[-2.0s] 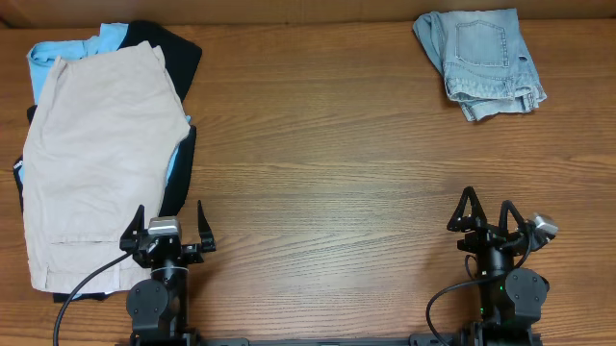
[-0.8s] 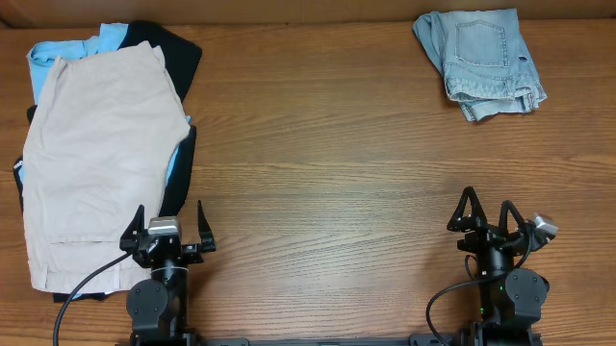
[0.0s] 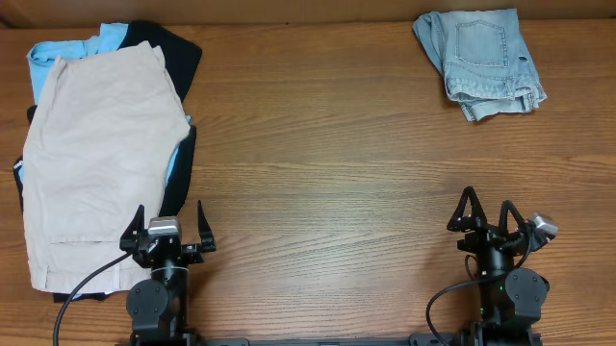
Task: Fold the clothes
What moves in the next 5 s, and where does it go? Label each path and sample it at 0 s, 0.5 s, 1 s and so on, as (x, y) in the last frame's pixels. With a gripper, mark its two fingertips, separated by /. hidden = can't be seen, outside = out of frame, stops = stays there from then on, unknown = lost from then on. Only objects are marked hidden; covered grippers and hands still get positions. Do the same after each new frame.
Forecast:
beige shorts: (98, 161) (98, 161) (98, 161) (98, 161) (98, 161) (98, 161) (98, 161) (98, 161) (98, 161) (98, 161) (126, 161)
robot's left gripper: (144, 207)/(199, 202) (144, 207)/(199, 202) (142, 204)/(197, 199) (121, 202)/(183, 198) (118, 186)/(181, 177) (139, 165)/(185, 165) (133, 204)/(170, 201) (151, 203)/(169, 202) (146, 196)/(161, 196) (154, 201)/(164, 201) (154, 194)/(154, 194)
robot's right gripper: (467, 189)/(505, 203) (467, 189)/(505, 203) (466, 184)/(505, 194) (454, 184)/(507, 175) (446, 133)/(493, 133) (436, 132)/(477, 138) (434, 137)/(471, 144) stops

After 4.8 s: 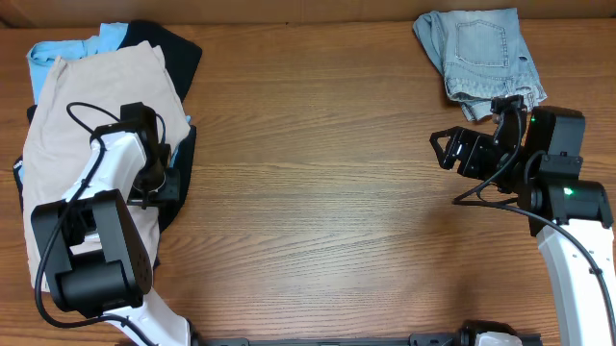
beige shorts: (98, 161) (169, 161) (213, 158) (245, 153) (276, 148) (276, 148) (276, 148) (279, 140) (282, 132) (284, 125) (282, 122)
robot's left gripper: (159, 204)/(159, 204) (200, 139)/(201, 139) (336, 127)/(368, 145) (295, 130)/(334, 162) (279, 200)/(312, 228) (270, 231)/(299, 260) (287, 247)/(309, 274) (287, 251)/(288, 252) (338, 132)/(339, 133) (339, 71)/(340, 72) (340, 66)/(341, 67)
robot's right gripper: (432, 138)/(466, 146) (432, 136)/(467, 144) (442, 143)/(478, 149) (443, 153)/(480, 161) (439, 155)/(479, 165) (437, 156)/(476, 167) (437, 154)/(476, 165) (438, 155)/(476, 165) (428, 159)/(463, 170) (391, 171)/(422, 177) (344, 191)/(373, 189)

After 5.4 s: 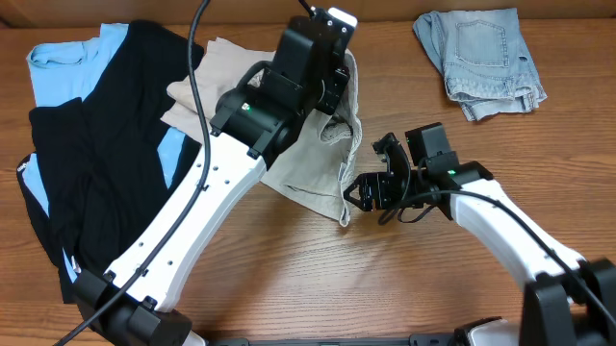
beige shorts: (279, 120) (281, 120) (294, 110) (309, 97) (325, 85) (331, 111) (336, 137) (342, 163) (336, 153) stops
robot's left gripper: (325, 59)/(326, 60) (328, 61)/(329, 61) (328, 62)/(329, 63) (312, 60)/(313, 60) (194, 45)/(196, 46) (145, 153)/(148, 154) (199, 114)/(200, 115) (239, 48)/(251, 50) (217, 49)/(269, 59) (175, 55)/(236, 63) (167, 60)/(227, 66)
robot's right gripper: (345, 195)/(371, 193) (345, 194)/(374, 186) (347, 201)/(366, 195) (381, 188)/(381, 188) (506, 88)/(506, 88) (550, 172)/(550, 172) (468, 106)/(468, 106) (421, 69)/(425, 69) (391, 86)/(431, 90) (326, 161)/(363, 156) (325, 182)/(363, 175)

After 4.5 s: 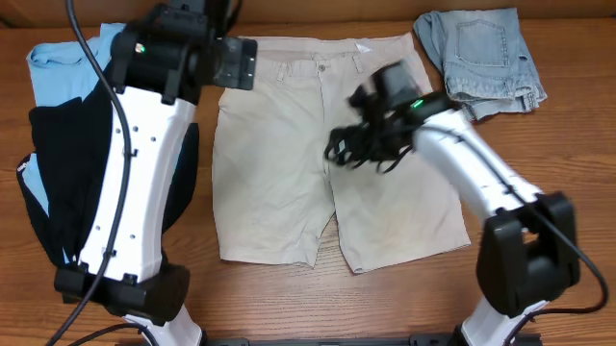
beige shorts: (336, 153) (336, 153) (336, 153) (338, 150) (344, 153) (338, 154) (346, 156) (355, 159) (385, 166) (392, 168) (375, 173)
robot's left gripper: (175, 55)/(236, 63) (167, 60)/(227, 66) (171, 66)/(230, 72) (172, 75)/(230, 82) (172, 75)/(230, 82) (172, 75)/(230, 82) (172, 75)/(230, 82) (188, 79)/(241, 89) (226, 98)/(268, 109) (262, 102)/(278, 108) (249, 130)/(250, 130)
robot's right gripper: (326, 161)/(363, 156) (325, 182)/(363, 175) (342, 212)/(382, 206) (392, 202)/(434, 209) (352, 202)/(387, 200) (320, 208)/(354, 196) (337, 219)/(372, 211) (393, 213)/(431, 220) (438, 192)/(473, 211) (454, 134)/(493, 150) (454, 136)/(494, 152)

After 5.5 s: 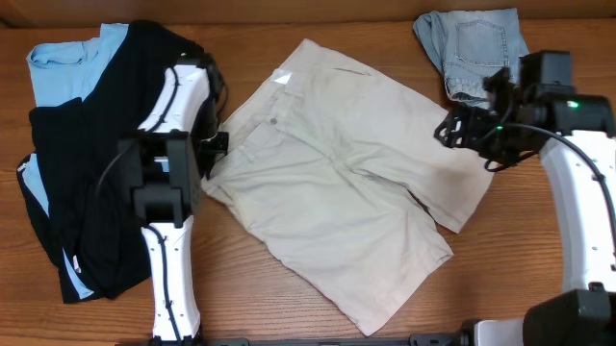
beige shorts: (346, 181) (332, 181) (332, 181) (332, 181) (328, 177) (308, 163) (302, 162) (304, 167) stops
robot's left gripper: (207, 179)/(207, 179) (190, 194)/(193, 194) (196, 123)/(237, 131) (284, 125)/(312, 151) (281, 128)/(313, 148) (242, 132)/(281, 132) (239, 138)/(275, 128) (200, 83)/(247, 78) (140, 142)/(198, 124) (159, 221)/(193, 185) (171, 228)/(193, 194)
robot's right gripper: (434, 136)/(474, 148) (424, 136)/(462, 147) (423, 136)/(463, 146) (424, 137)/(464, 148) (425, 136)/(465, 146) (426, 130)/(465, 141) (422, 132)/(460, 144) (439, 134)/(482, 148) (434, 182)/(488, 196) (427, 177)/(478, 191) (417, 177)/(461, 190)

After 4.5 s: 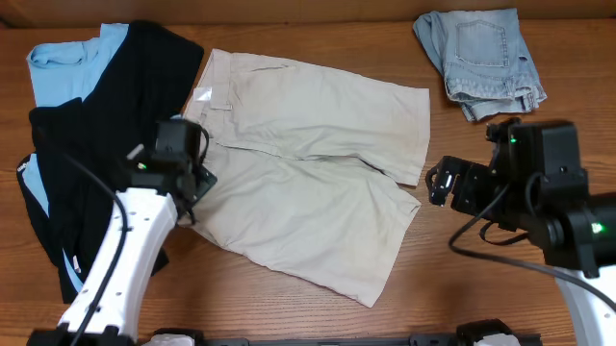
beige shorts: (304, 167) (304, 167) (304, 167) (304, 167) (304, 167) (305, 156) (308, 137) (312, 139) (315, 145) (314, 144) (314, 138)
robot's left gripper: (159, 221)/(193, 185) (171, 228)/(193, 194) (181, 212)/(184, 208) (183, 210)/(183, 209) (183, 212)/(183, 211) (187, 221)/(187, 221) (173, 184)/(174, 183) (176, 185)/(177, 185) (189, 138)/(189, 138) (203, 90)/(203, 90) (195, 83)/(230, 69)
robot's right gripper: (427, 177)/(478, 191) (417, 177)/(461, 190) (402, 204)/(437, 212) (359, 275)/(391, 276) (353, 300)/(384, 301) (380, 304)/(381, 305) (419, 193)/(420, 193) (448, 188)/(448, 188) (447, 149)/(448, 149) (430, 119)/(431, 119) (409, 101)/(433, 110)

